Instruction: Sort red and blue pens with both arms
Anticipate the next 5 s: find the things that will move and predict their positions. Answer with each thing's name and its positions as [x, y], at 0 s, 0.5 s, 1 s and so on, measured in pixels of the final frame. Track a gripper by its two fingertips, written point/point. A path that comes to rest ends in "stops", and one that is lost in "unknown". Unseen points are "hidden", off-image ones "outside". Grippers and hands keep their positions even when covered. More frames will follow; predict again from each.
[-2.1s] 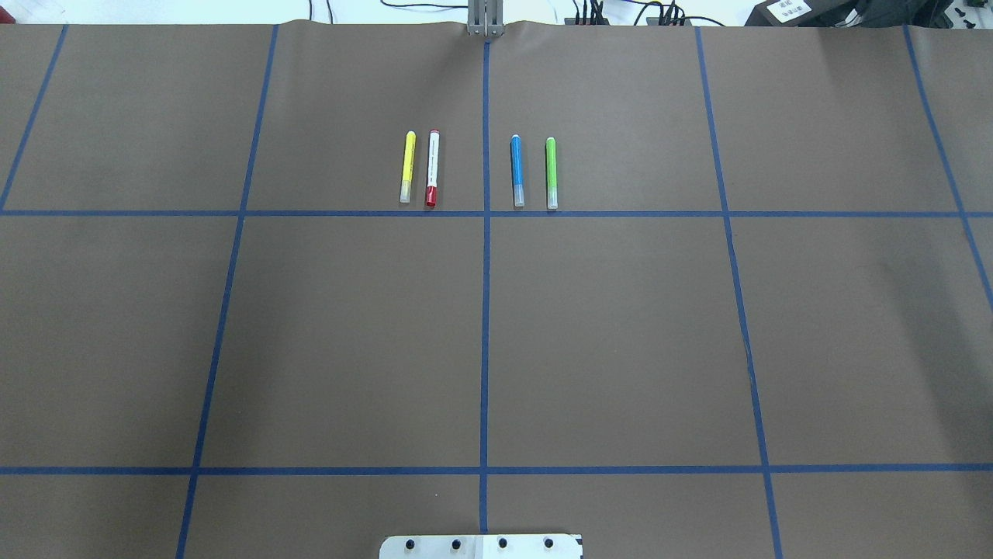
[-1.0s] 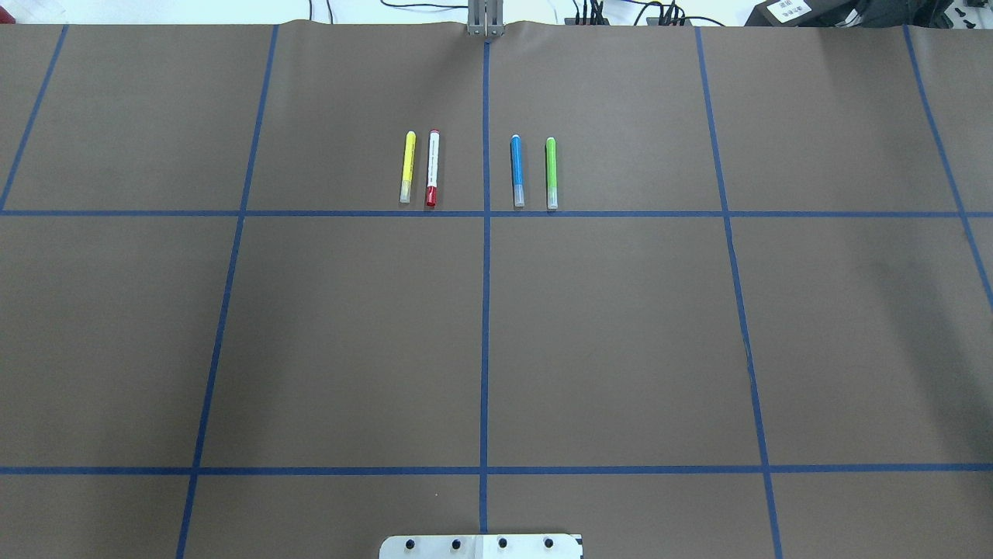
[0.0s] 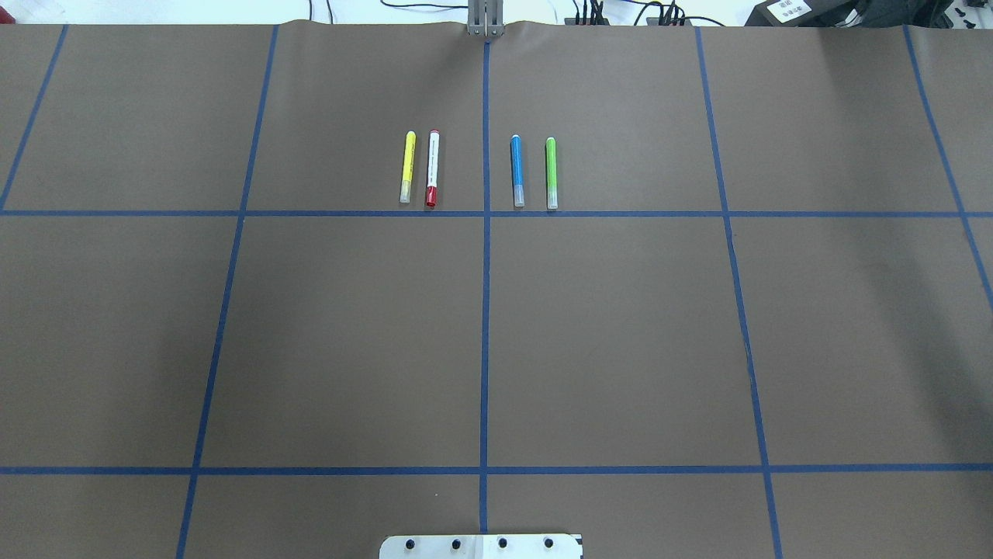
robot's left gripper: outside outside/[53, 114] [176, 134]/[230, 142] [314, 165]/[371, 169] [378, 169]/[433, 172] [398, 179]/[450, 184] [417, 198]/[448, 200] [415, 199]/[445, 201] [415, 201]/[443, 201] [415, 202]/[439, 202] [413, 203]/[433, 204]
robot's right gripper: outside [975, 153]/outside [971, 154]/outside [971, 154]/outside [971, 154]/outside [971, 154]/outside [971, 154]/outside [969, 155]/outside [967, 157]/outside [964, 154]/outside [960, 150]/outside

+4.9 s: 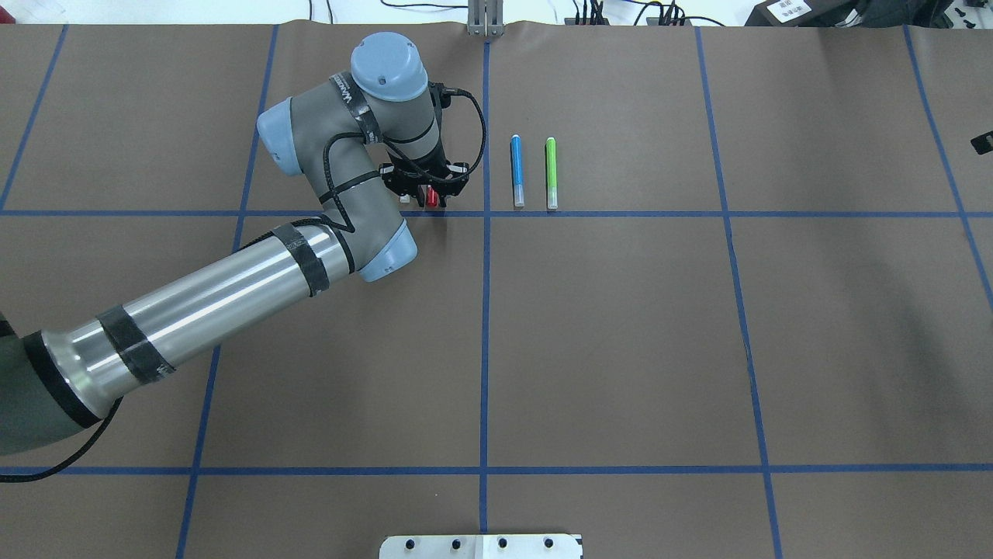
white pen with red cap: [433, 169] [436, 163] [439, 157] [425, 131] [365, 91] [197, 56] [59, 30] hidden hidden hidden hidden
robot's left gripper: [413, 203]/[435, 203] [414, 204]/[431, 204] [423, 195]/[433, 195] [420, 164]/[431, 164] [344, 125]/[356, 128] [142, 89]/[158, 94] outside outside outside outside outside

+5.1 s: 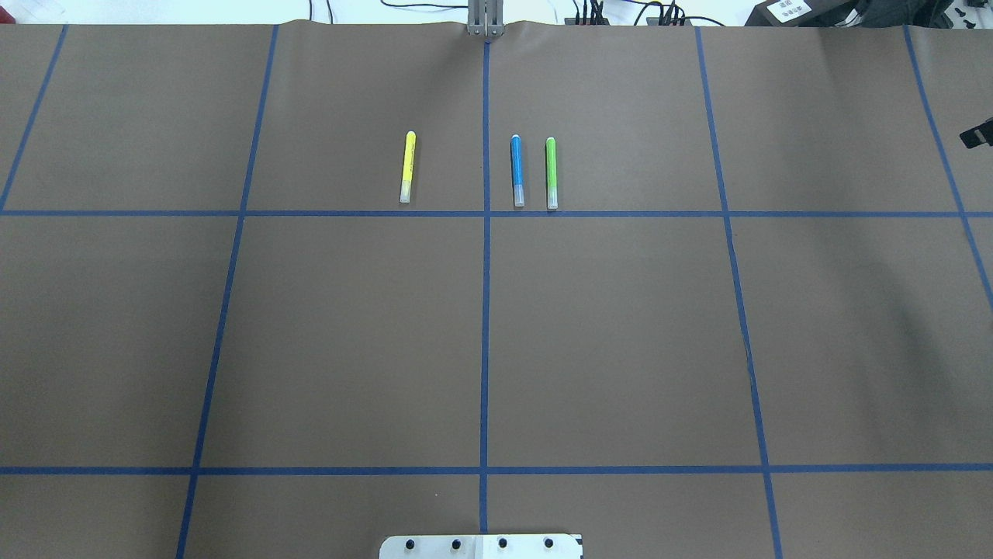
robot's right gripper: [950, 145]/outside [950, 143]/outside [951, 141]/outside [952, 140]/outside [949, 135]/outside [949, 136]/outside [949, 139]/outside [949, 141]/outside [937, 138]/[987, 115] [848, 142]/[900, 129] [688, 169]/[744, 163]

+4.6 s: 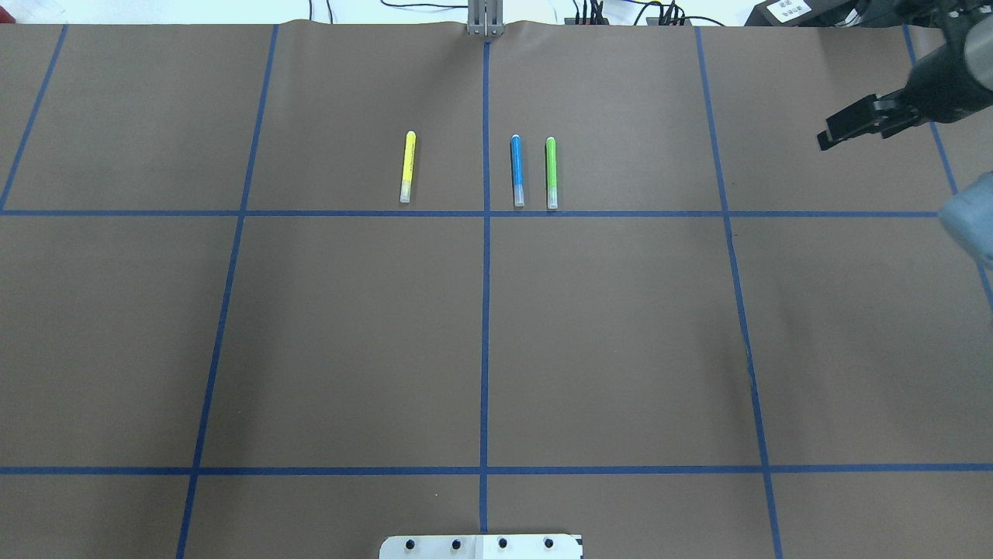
robot's right gripper: [809, 147]/[862, 136] [652, 176]/[709, 171] [551, 179]/[607, 175] [492, 189]/[546, 188] [482, 197]/[528, 196] [492, 198]/[521, 197] [497, 199]/[519, 198] stops

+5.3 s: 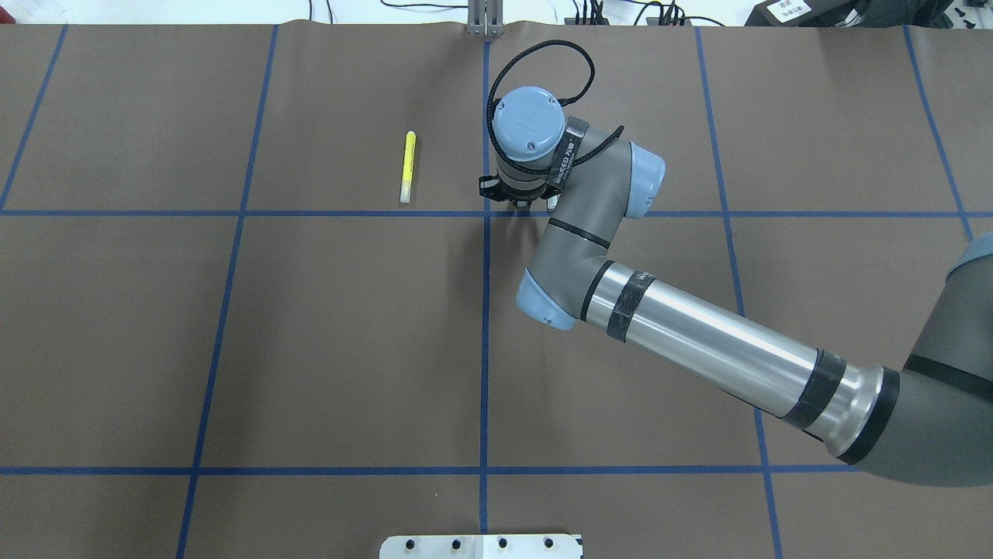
blue pen: [517, 171] [519, 171] [514, 158] [511, 135] [533, 82] [669, 73] [752, 68] hidden hidden hidden hidden
robot's right gripper: [505, 200]/[517, 199] [507, 200]/[517, 199] [500, 188]/[509, 187] [486, 149]/[496, 149] [515, 117]/[526, 117] [648, 104]/[660, 103] [821, 118]/[833, 115] outside outside outside outside

